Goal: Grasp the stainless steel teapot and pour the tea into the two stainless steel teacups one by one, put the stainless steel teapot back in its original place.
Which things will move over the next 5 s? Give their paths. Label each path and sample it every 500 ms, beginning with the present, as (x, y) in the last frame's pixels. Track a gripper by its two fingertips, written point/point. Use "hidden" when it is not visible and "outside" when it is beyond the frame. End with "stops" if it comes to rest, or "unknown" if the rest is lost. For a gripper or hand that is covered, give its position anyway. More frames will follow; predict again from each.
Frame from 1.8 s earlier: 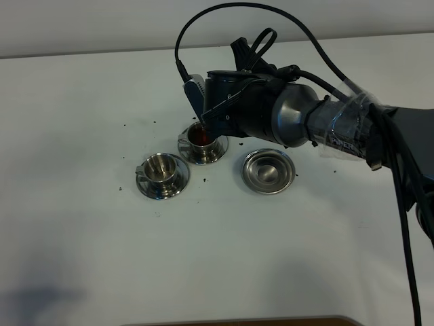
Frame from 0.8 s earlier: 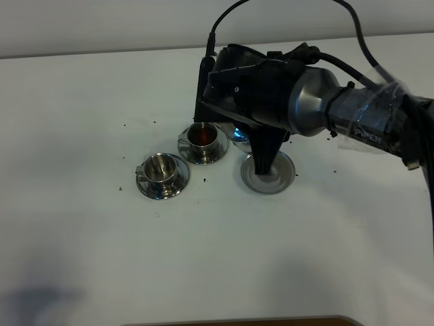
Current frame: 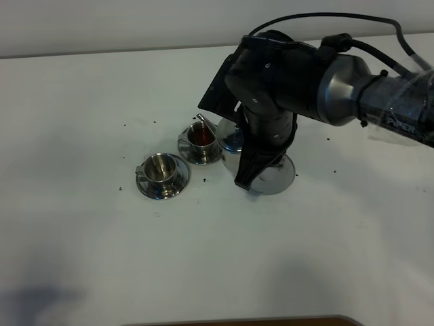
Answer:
stainless steel teapot: (239, 145) (227, 152) (206, 166) hidden hidden hidden hidden hidden hidden (203, 158) (202, 152)
black robot gripper: (263, 158)/(269, 152) (254, 163)/(259, 157) (235, 174)/(238, 166) (229, 174)/(230, 167) (226, 172)/(227, 164) (225, 167)/(225, 159) (224, 163)/(223, 156) (220, 158)/(220, 151) (222, 153)/(221, 146) (224, 148)/(221, 141) (225, 137)/(221, 130)

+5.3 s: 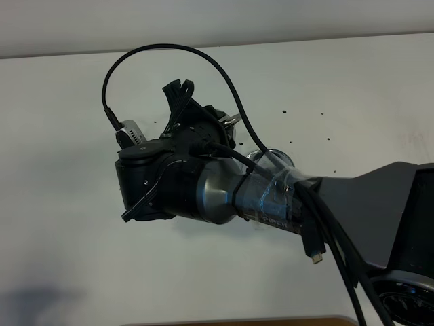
stainless steel teapot: (202, 146) (201, 143) (201, 141) (200, 140) (200, 138) (198, 135) (197, 133) (197, 131) (197, 131) (198, 135) (201, 144)
black robot gripper: (224, 128)/(220, 121) (223, 121)/(219, 114) (223, 117)/(218, 110) (223, 115)/(218, 108) (221, 112)/(216, 105) (219, 107)/(215, 101) (219, 105)/(214, 99) (218, 103)/(213, 96) (218, 103)/(213, 96) (220, 109)/(215, 103) (224, 129)/(220, 122)

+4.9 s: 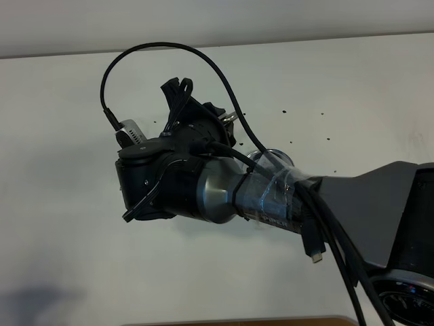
stainless steel teapot: (201, 144) hidden (202, 169) (221, 168) (249, 141) (266, 144) (267, 153) (268, 156) stops
black robot gripper: (224, 124)/(220, 117) (219, 151)/(218, 144) (229, 183)/(233, 176) (246, 183)/(251, 176) (273, 158)/(279, 152) (284, 165)/(290, 160) (283, 174)/(290, 169) (283, 176)/(290, 171) (283, 177)/(290, 173) (282, 190)/(316, 165) (344, 219)/(388, 190)

